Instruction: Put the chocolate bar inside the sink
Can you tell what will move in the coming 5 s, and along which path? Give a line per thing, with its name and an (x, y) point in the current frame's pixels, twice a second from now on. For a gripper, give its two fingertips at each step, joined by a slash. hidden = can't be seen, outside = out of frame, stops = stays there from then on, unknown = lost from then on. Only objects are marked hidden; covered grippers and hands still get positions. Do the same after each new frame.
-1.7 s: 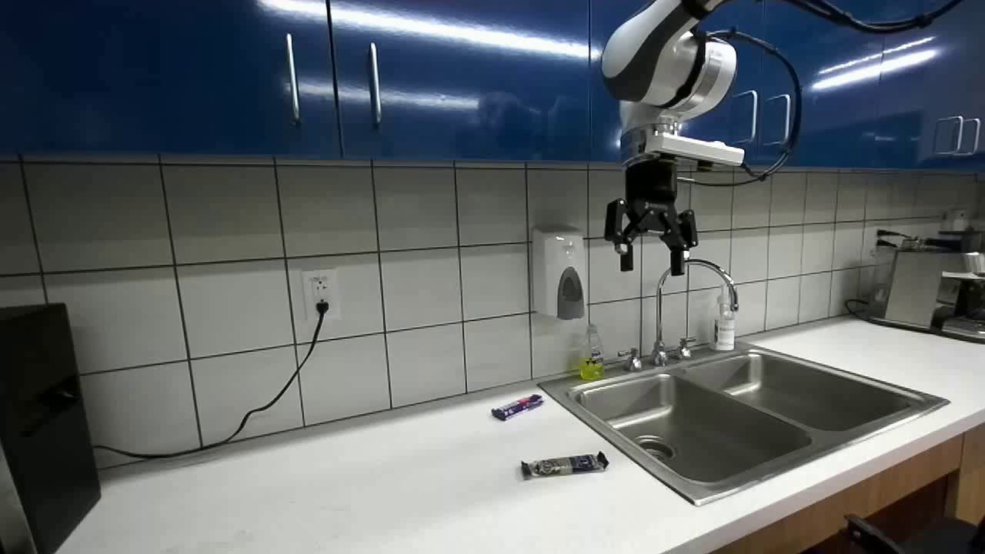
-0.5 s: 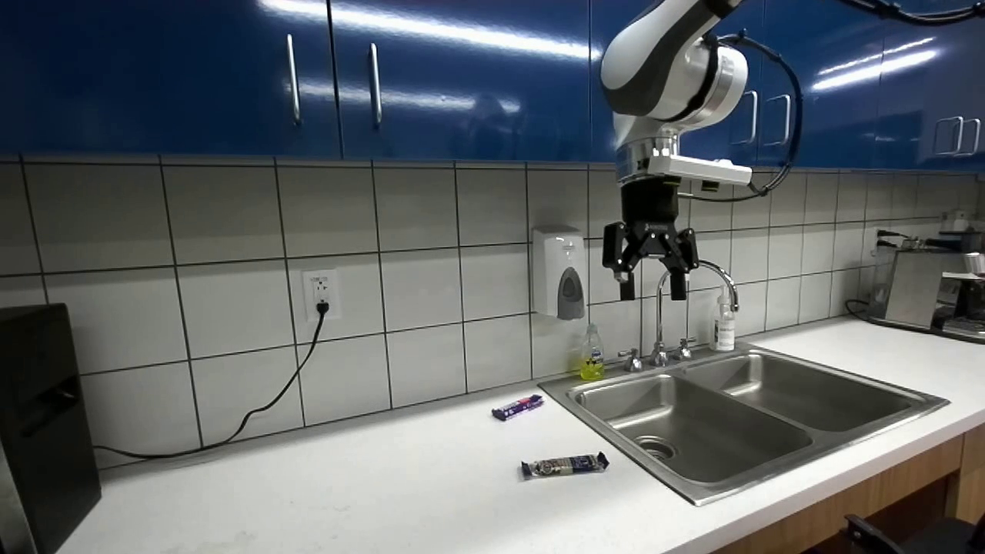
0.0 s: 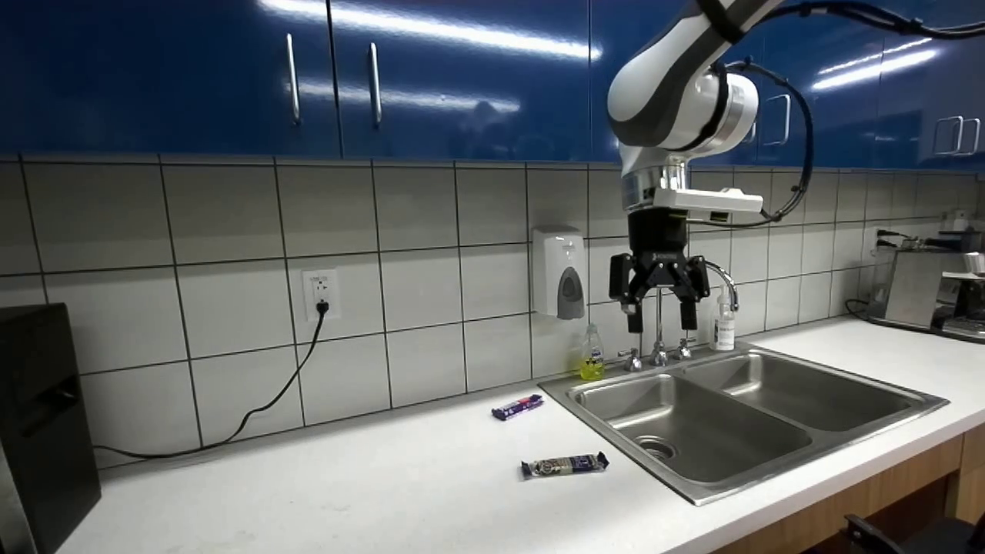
gripper: (686, 329)/(639, 333) (672, 369)/(626, 375) (655, 406)/(612, 413) (625, 423)/(585, 431) (605, 438)/(567, 448) (606, 440)/(567, 450) (607, 440)/(571, 452) (607, 434)/(579, 452) (593, 440)/(577, 461) (593, 436)/(589, 461) (584, 435)/(587, 458)

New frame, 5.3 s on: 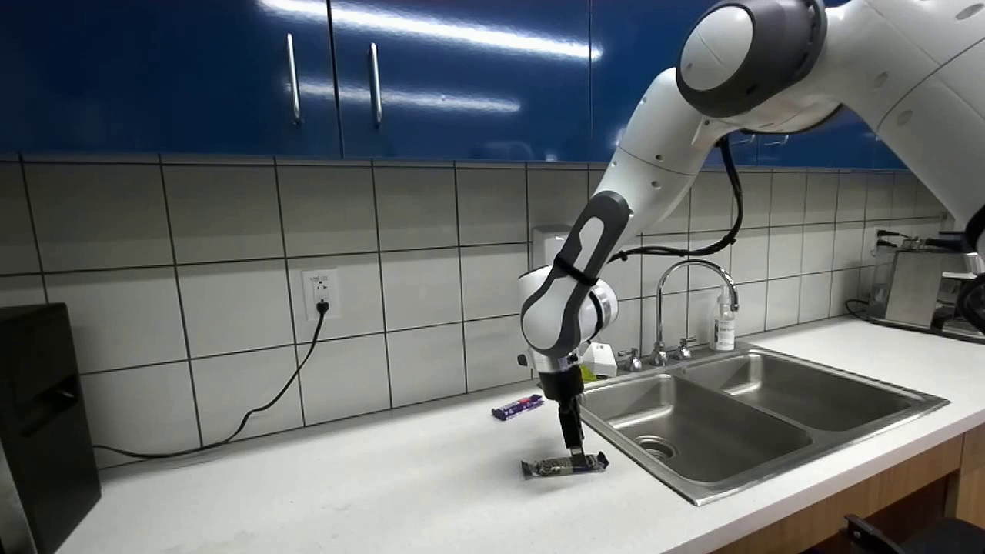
dark-wrapped chocolate bar: (563, 465) (563, 465) (563, 465) (563, 464) (564, 462) (566, 462) (563, 454) (560, 445) (562, 438) (575, 427) (603, 417)
gripper: (577, 439)/(582, 463) (570, 449)/(576, 472) (567, 449)/(572, 472) (566, 456)/(571, 475) (567, 461)/(569, 469) (569, 461)/(571, 469) (566, 454)/(567, 462) (564, 444)/(564, 452) (565, 438)/(561, 445) (574, 425)/(566, 431) (603, 413)/(593, 417)

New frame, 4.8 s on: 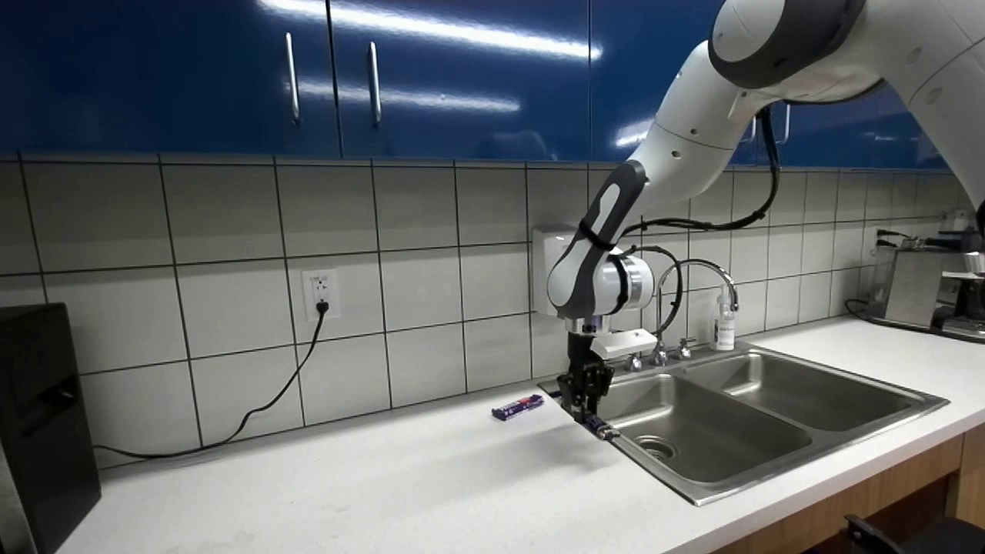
dark-wrapped chocolate bar: (589, 420) (624, 414) (654, 411) (673, 409) (677, 409) (678, 421) (679, 440) (679, 454) (680, 462) (679, 470) (678, 472)
gripper: (590, 417)/(580, 422) (623, 409)/(612, 413) (655, 406)/(643, 409) (677, 406)/(663, 408) (680, 406)/(667, 408) (682, 416)/(670, 418) (684, 442)/(671, 443) (685, 452)/(672, 453) (685, 460)/(673, 463) (689, 471)/(677, 474) (692, 474)/(679, 477)

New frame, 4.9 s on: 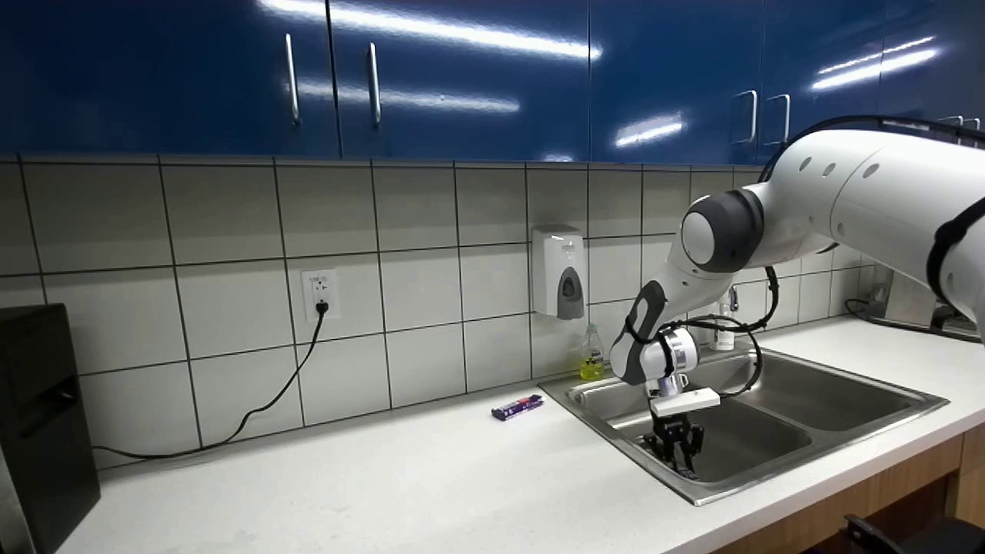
gripper: (691, 473)/(679, 477) (697, 467)/(669, 475) (692, 445)/(657, 455) (692, 423)/(657, 431) (691, 401)/(655, 409) (680, 398)/(642, 405) (669, 414)/(633, 425) (666, 427)/(634, 443) stops

